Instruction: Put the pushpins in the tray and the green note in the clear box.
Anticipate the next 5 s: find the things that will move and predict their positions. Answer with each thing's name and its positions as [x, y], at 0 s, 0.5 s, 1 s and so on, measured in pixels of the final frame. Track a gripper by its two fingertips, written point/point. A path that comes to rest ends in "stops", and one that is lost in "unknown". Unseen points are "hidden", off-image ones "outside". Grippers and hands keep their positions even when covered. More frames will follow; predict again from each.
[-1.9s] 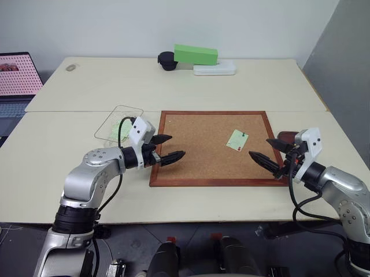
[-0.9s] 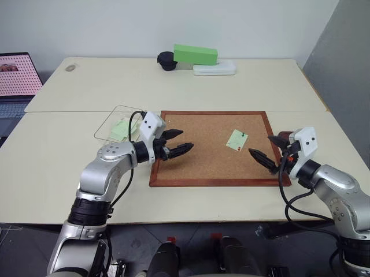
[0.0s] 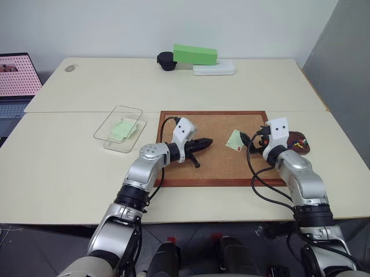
dark green pushpin: [243, 134] hidden hidden hidden hidden hidden hidden hidden hidden [302, 141] [302, 141]
left gripper: [212, 140]/[213, 141] [213, 151]/[214, 152] stops
right gripper: [239, 132]/[260, 127] [233, 134]/[251, 129] [237, 133]/[244, 131] [239, 129]/[243, 128] [251, 123]/[254, 122] [281, 127]/[283, 127] [291, 135]/[297, 133] [284, 137]/[301, 133] [261, 134]/[280, 127] [233, 148]/[249, 138] [231, 149]/[239, 144]

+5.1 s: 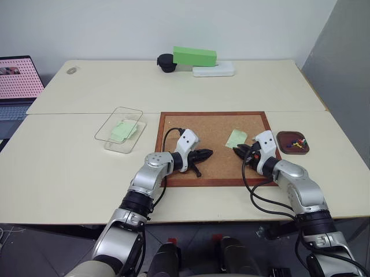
right gripper: [232, 148]/[238, 145] [238, 143]/[239, 142] [255, 131]/[257, 130] [286, 134]/[289, 133] [287, 131]/[293, 134] [288, 129]/[297, 134] [292, 127]/[302, 137] [282, 124]/[295, 132] [251, 127]/[272, 119] [224, 143]/[242, 130] [221, 146]/[232, 138]

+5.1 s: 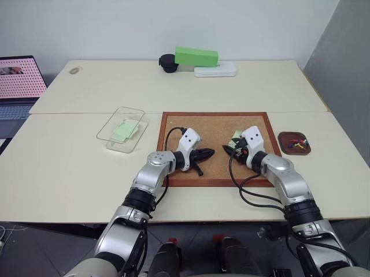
green paper note: [239, 141] [239, 140] [239, 140] [239, 140] [239, 140] [239, 140] [239, 140] [239, 140] [239, 140] [236, 140] [227, 140]
white pushpin: [231, 144] hidden hidden hidden hidden hidden hidden hidden [297, 138] stops
right gripper: [222, 145]/[231, 138] [245, 139]/[251, 136] [274, 133]/[278, 131] [296, 131]/[298, 130] [291, 133]/[299, 131] [286, 135]/[300, 131] [279, 134]/[297, 128] [258, 132]/[274, 126] [237, 135]/[249, 130] [234, 137]/[243, 132] [234, 136]/[235, 134]

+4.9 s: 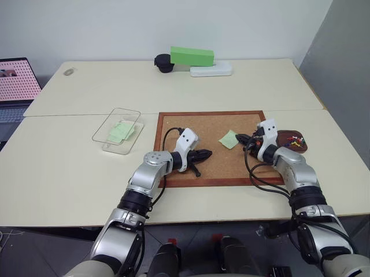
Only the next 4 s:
green paper note: [230, 140] [223, 138] [218, 136] [212, 135] [208, 136] [206, 136] [205, 137] [165, 125] [114, 116]
left gripper: [212, 152]/[213, 153] [209, 143]/[210, 145] [205, 133]/[207, 135] [208, 133]/[209, 135] [212, 135]/[211, 136] [212, 135]/[211, 136] [211, 135]/[210, 136] [169, 123]/[169, 124] [116, 115]/[117, 116]
right gripper: [235, 136]/[237, 134] [230, 132]/[232, 131] [225, 127]/[227, 127] [218, 126]/[219, 126] [214, 126]/[215, 126] [210, 127]/[213, 126] [214, 134]/[223, 127] [210, 137]/[219, 126] [195, 142]/[202, 126]

